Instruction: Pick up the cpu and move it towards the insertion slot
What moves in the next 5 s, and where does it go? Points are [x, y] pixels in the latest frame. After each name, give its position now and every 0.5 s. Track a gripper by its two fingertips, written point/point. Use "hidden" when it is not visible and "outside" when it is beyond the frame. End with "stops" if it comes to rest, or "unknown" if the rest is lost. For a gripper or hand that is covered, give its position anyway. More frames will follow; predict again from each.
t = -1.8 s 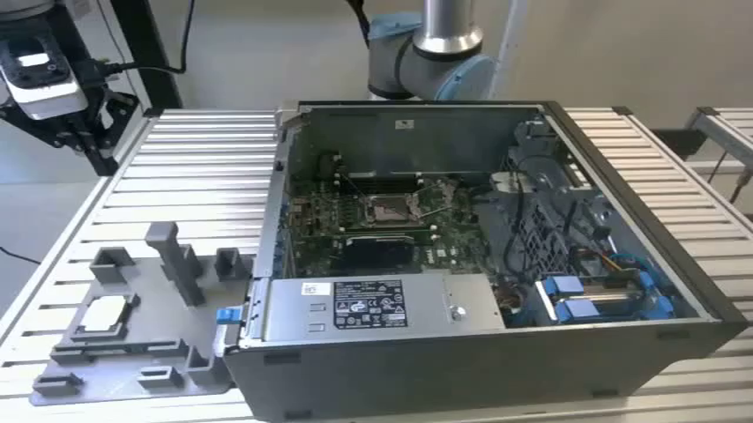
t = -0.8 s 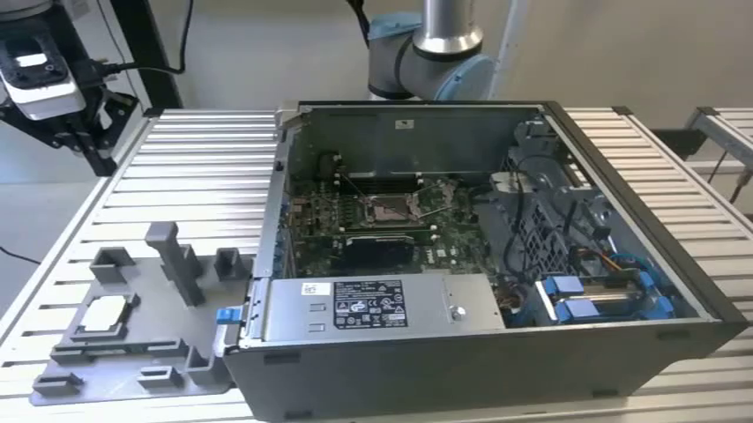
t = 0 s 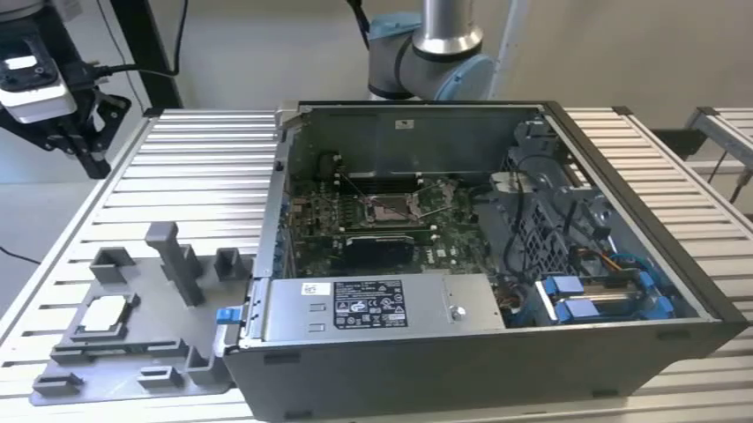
black two-finger gripper: [95, 176]/[106, 174] [90, 178]/[101, 176] [85, 180]/[95, 178] [79, 182]/[89, 180] [72, 190]/[83, 187] [65, 198]/[77, 194] [61, 206]/[72, 202] [58, 213]/[69, 210] [50, 216]/[72, 213] [39, 216]/[79, 213] [28, 216]/[86, 213]

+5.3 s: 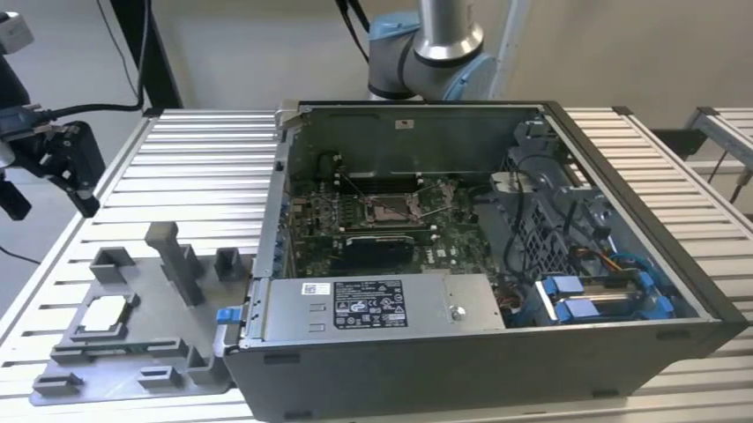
black two-finger gripper: [21, 216]/[91, 213] [23, 220]/[92, 216] [24, 223]/[93, 219] [25, 226]/[94, 223] [27, 230]/[95, 226] [26, 234]/[94, 231] [27, 241]/[93, 237] [30, 246]/[95, 242] [35, 251]/[99, 247] [40, 256]/[103, 252] [44, 261]/[106, 257]

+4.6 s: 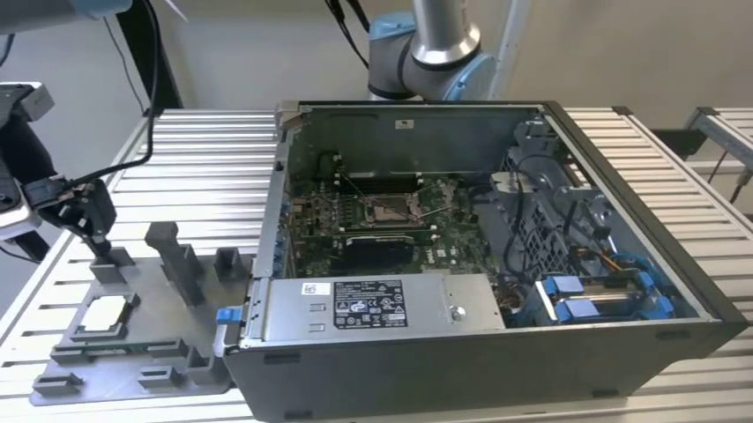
black two-finger gripper: [41, 257]/[104, 253] [45, 262]/[107, 258] [48, 266]/[110, 262] [52, 270]/[112, 267] [53, 278]/[113, 273] [55, 287]/[114, 282] [58, 292]/[116, 288] [61, 298]/[119, 293] [64, 303]/[121, 298] [67, 307]/[124, 302] [70, 311]/[126, 306]

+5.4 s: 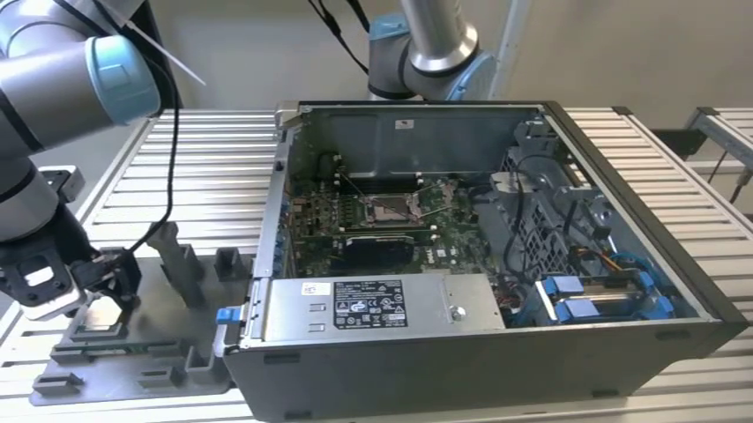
silver square CPU: [104, 313] [104, 313] [104, 313] [104, 313] [104, 313] [100, 308] [96, 304] [92, 300] [83, 292] [72, 282] [61, 271]
black two-finger gripper: [73, 314]/[128, 309] [75, 315]/[127, 310] [77, 315]/[126, 311] [79, 316]/[125, 313] [81, 317]/[124, 314] [78, 313]/[120, 310] [74, 309]/[117, 305] [71, 305]/[114, 301] [62, 296]/[108, 293] [52, 286]/[99, 282] [42, 276]/[90, 271]

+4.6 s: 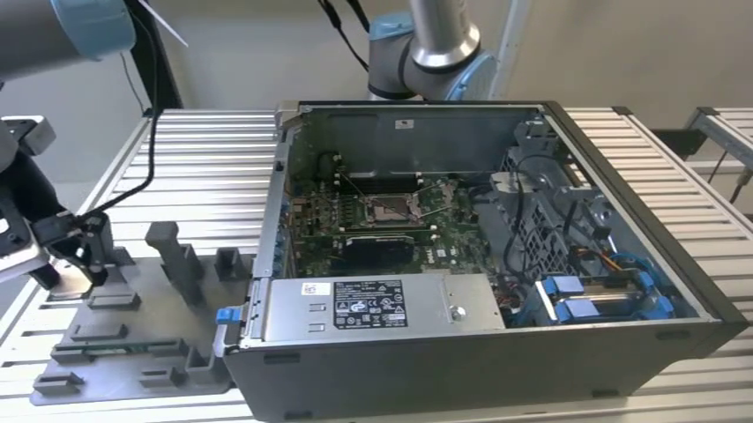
silver square CPU: [69, 280] [59, 269] [48, 256] [37, 242] [26, 227] [15, 213] [4, 199] [1, 192] stops
black two-finger gripper: [51, 284]/[98, 280] [40, 273]/[88, 269] [30, 261]/[78, 256] [22, 247]/[67, 242] [15, 232]/[56, 228] [7, 218]/[45, 214] [0, 203]/[34, 200] [0, 197]/[28, 192] stops

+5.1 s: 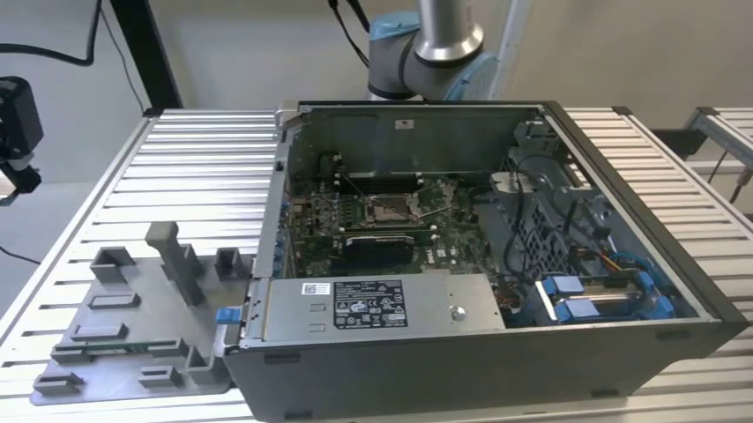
silver square CPU: [1, 187] [13, 185] [25, 183] [38, 182] [53, 180] [71, 177] [88, 175] [106, 173] [124, 171] [143, 169] [161, 167]
black two-finger gripper: [0, 192]/[28, 188] [6, 189]/[43, 186] [12, 187]/[59, 184] [18, 185]/[74, 182] [31, 183]/[90, 180] [48, 181]/[107, 177] [66, 179]/[124, 175] [84, 177]/[141, 173] [101, 175]/[158, 171] [119, 173]/[175, 169] [138, 171]/[192, 168]

